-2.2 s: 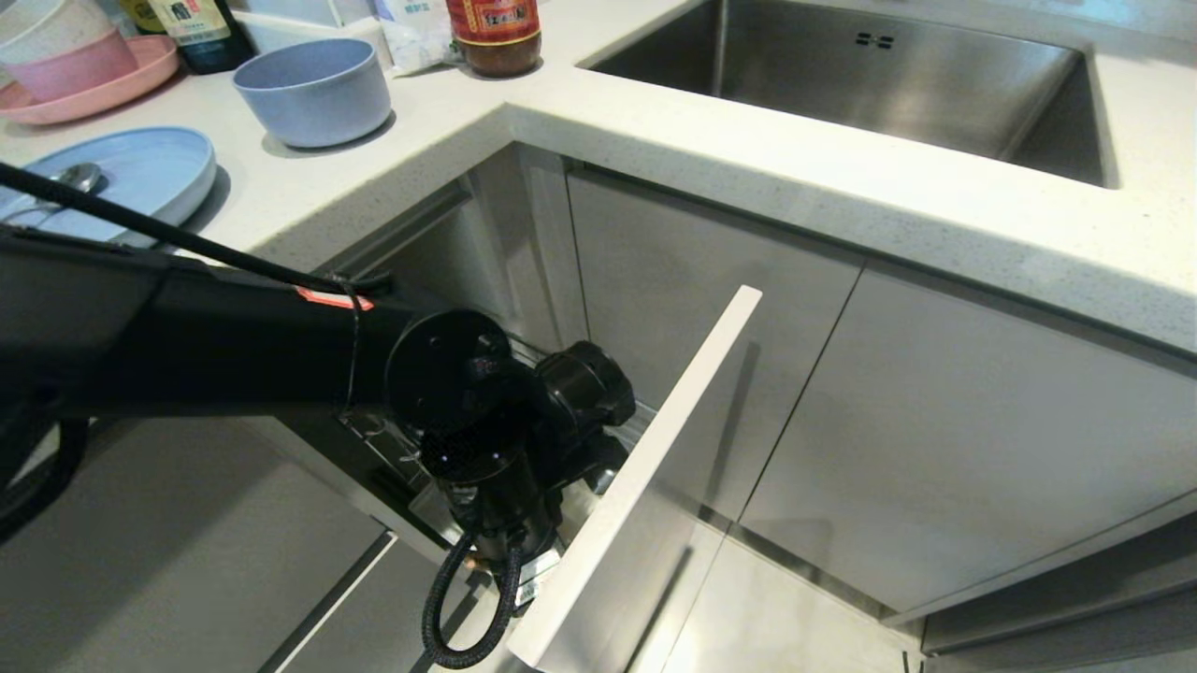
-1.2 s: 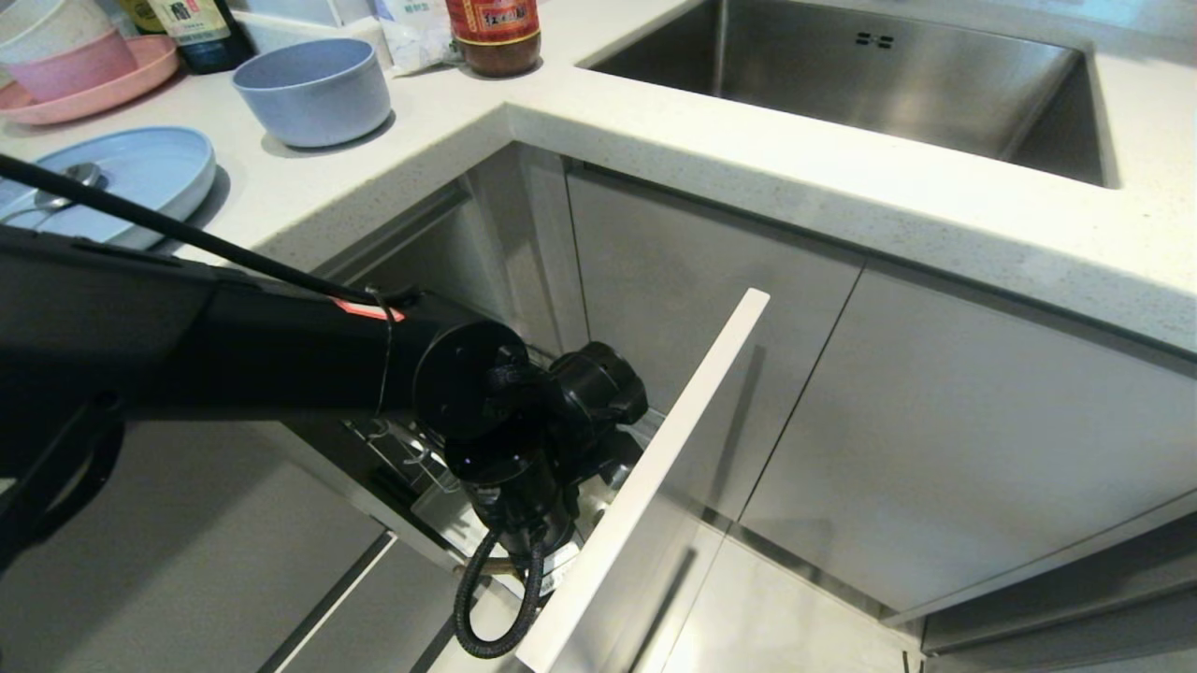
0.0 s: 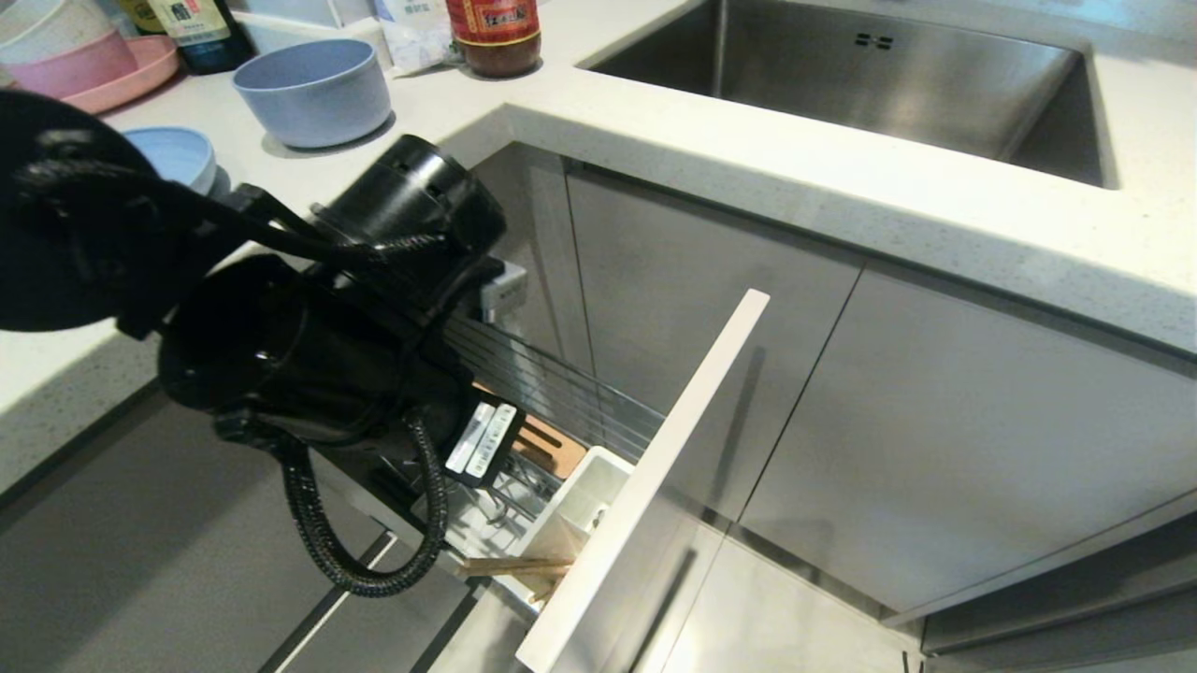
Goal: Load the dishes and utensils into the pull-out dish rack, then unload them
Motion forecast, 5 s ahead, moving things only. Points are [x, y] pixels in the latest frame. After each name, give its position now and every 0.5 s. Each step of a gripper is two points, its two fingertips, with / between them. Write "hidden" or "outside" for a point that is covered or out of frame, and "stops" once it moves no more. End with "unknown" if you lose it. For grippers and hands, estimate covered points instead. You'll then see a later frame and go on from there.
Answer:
robot's left gripper: [488, 437]/[491, 439] [396, 320]/[398, 320] [95, 168]/[98, 168] outside outside outside outside outside outside outside outside

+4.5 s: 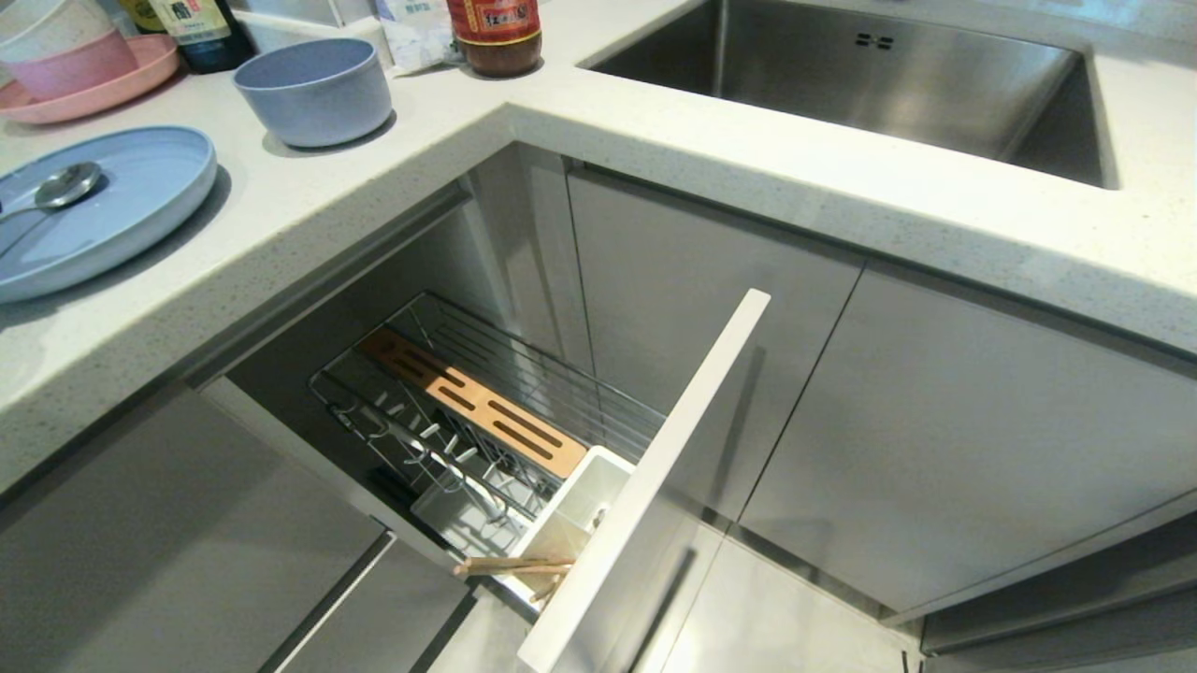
metal spoon: [26, 207] [26, 207] [26, 207] [26, 207] [26, 207] [26, 207] [26, 207] [28, 206] [30, 190] [32, 173] [48, 167]
robot's left gripper: outside outside outside outside/[24, 189] outside/[48, 201] outside/[88, 195] outside/[115, 207] [10, 219]/[95, 212] [49, 217]/[53, 216] [34, 201]/[38, 200] [72, 146]/[75, 143]

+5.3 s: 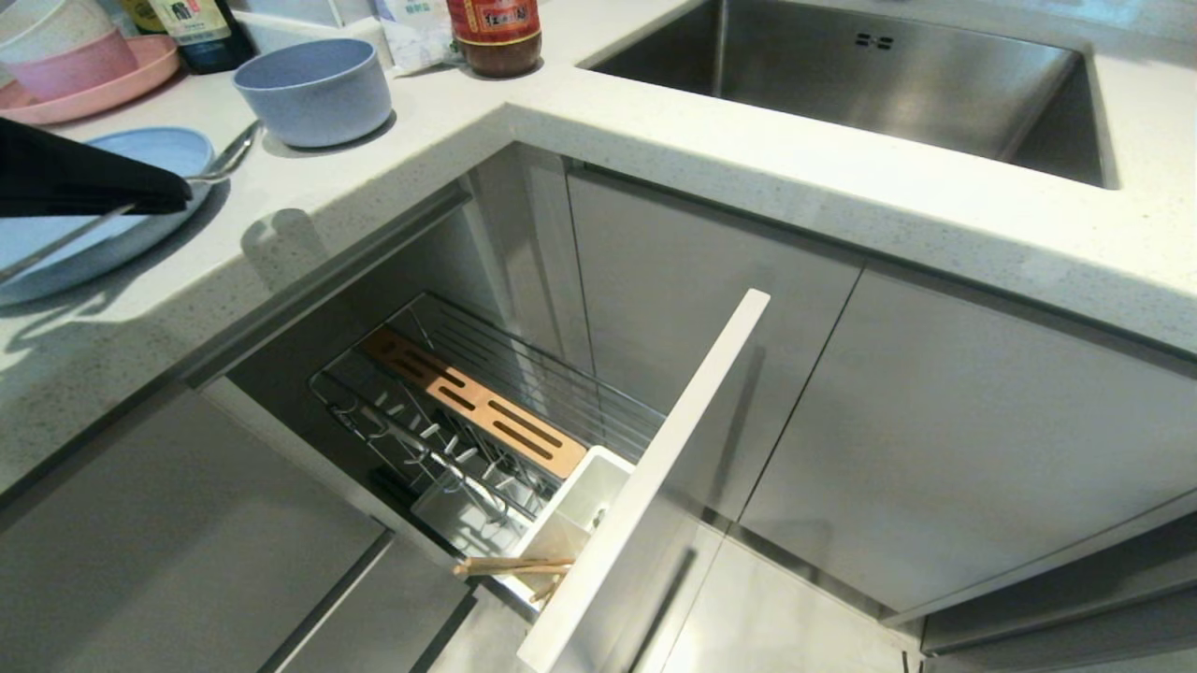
metal spoon: [123, 209] [202, 351] [282, 438] [385, 458] [462, 471] [522, 487] [535, 497] [544, 504] [558, 501] stops
robot's left gripper: [183, 192]/[185, 189] [292, 339]/[294, 338] [352, 446]/[354, 446] [442, 449]/[444, 451] [502, 463]/[504, 464] [551, 480]/[553, 482] [551, 498]/[553, 500] [555, 511]/[557, 513] [579, 508]/[580, 510] [586, 501]/[588, 502] [566, 470]/[605, 513]

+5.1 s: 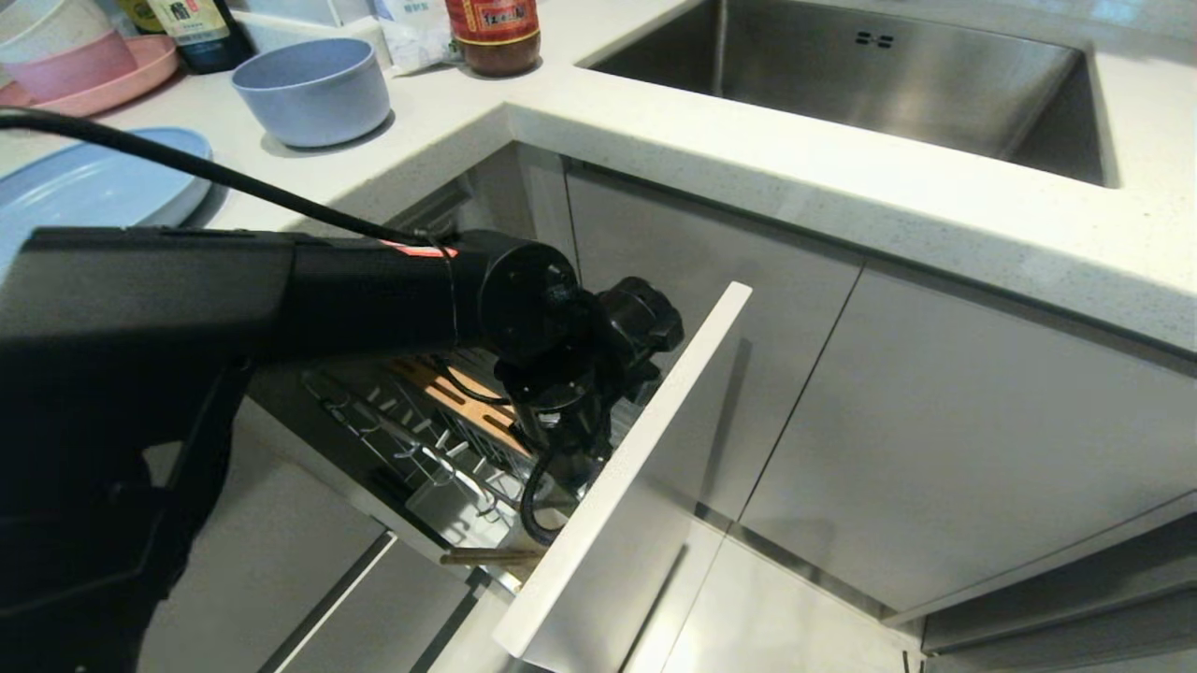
robot's left gripper: [562, 461]/[609, 511] [538, 415]/[593, 464] [515, 371]/[517, 372] [358, 205]/[360, 205] outside outside outside [250, 31]/[373, 43] [276, 66]/[398, 79] [288, 75]/[409, 88] [323, 79]/[377, 84]

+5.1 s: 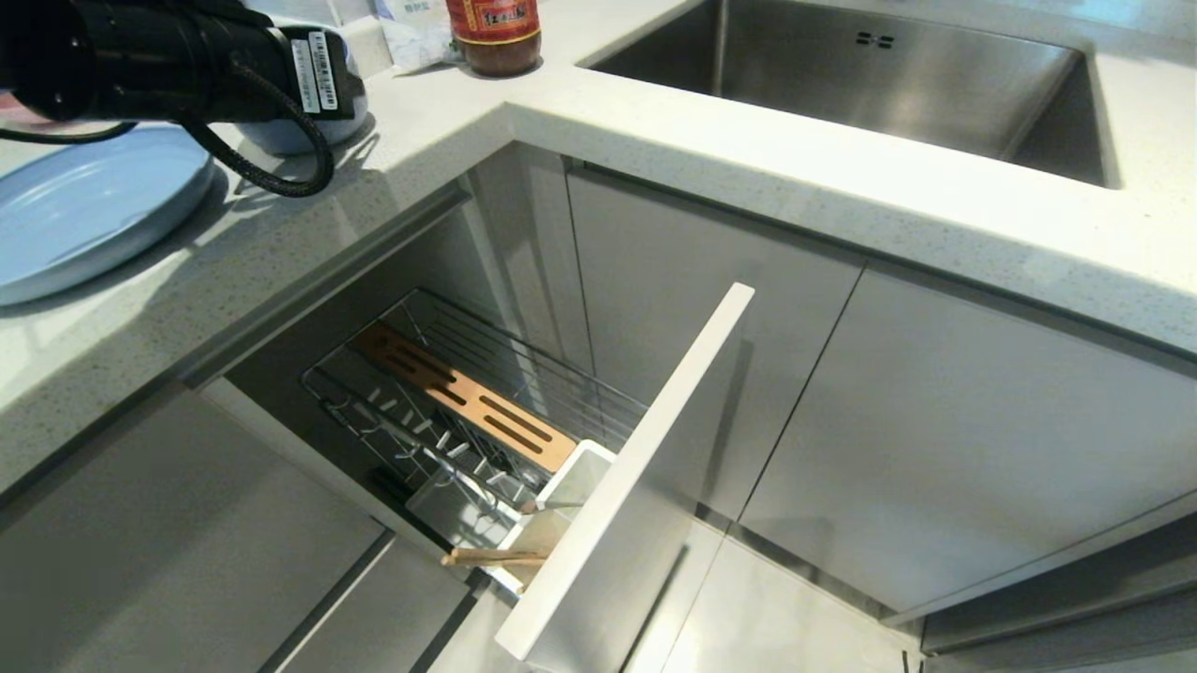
blue bowl: [294, 90] [256, 76] hidden hidden hidden [379, 174] [477, 284] [543, 357] [548, 359] [551, 361] [558, 362]
robot's left gripper: [333, 79]/[365, 82] [319, 35]/[322, 35] outside outside outside [367, 64]/[368, 60] [472, 196]/[472, 193] [548, 291]/[549, 289] [545, 301]/[546, 299] [543, 305]/[543, 303] [548, 313]/[549, 311]

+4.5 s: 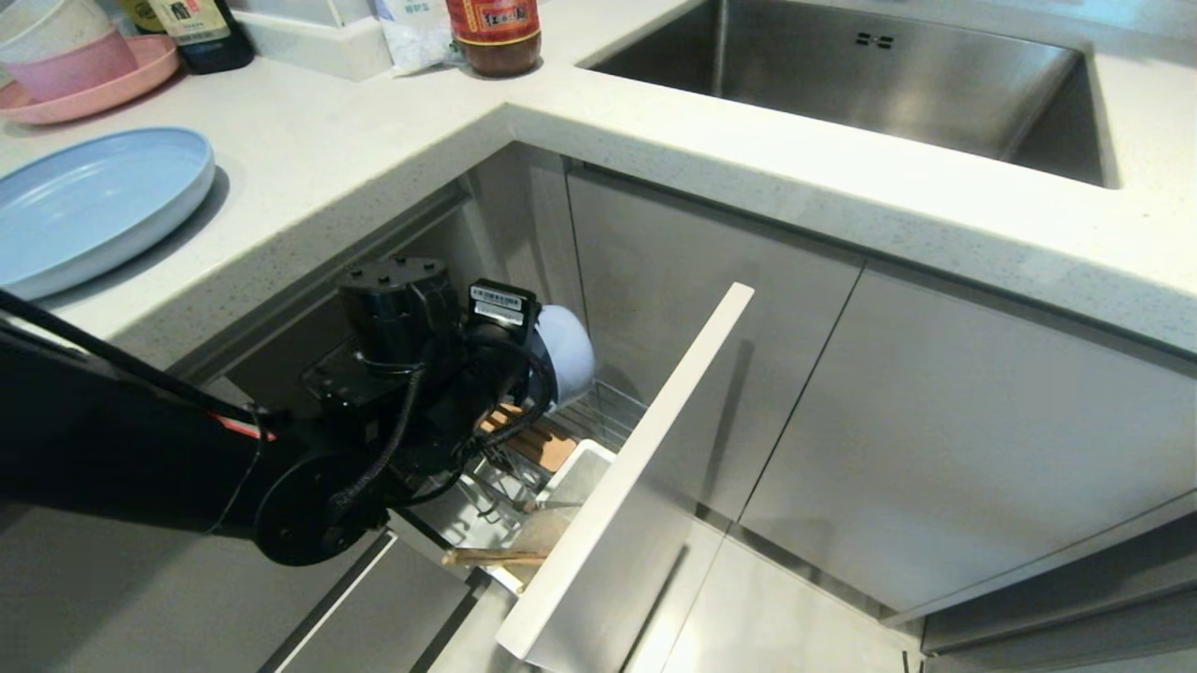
blue bowl: [552, 361] [559, 363] [563, 363] [564, 368] [563, 377] stops
robot's left gripper: [543, 306]/[543, 305] [548, 312]/[549, 310] [554, 309]/[554, 308] [559, 321]/[559, 320] [562, 331]/[562, 330] [565, 339]/[565, 338] [562, 372]/[569, 328] [543, 393]/[557, 324] [531, 399]/[550, 324] [535, 329]/[537, 325] [524, 276]/[524, 274]

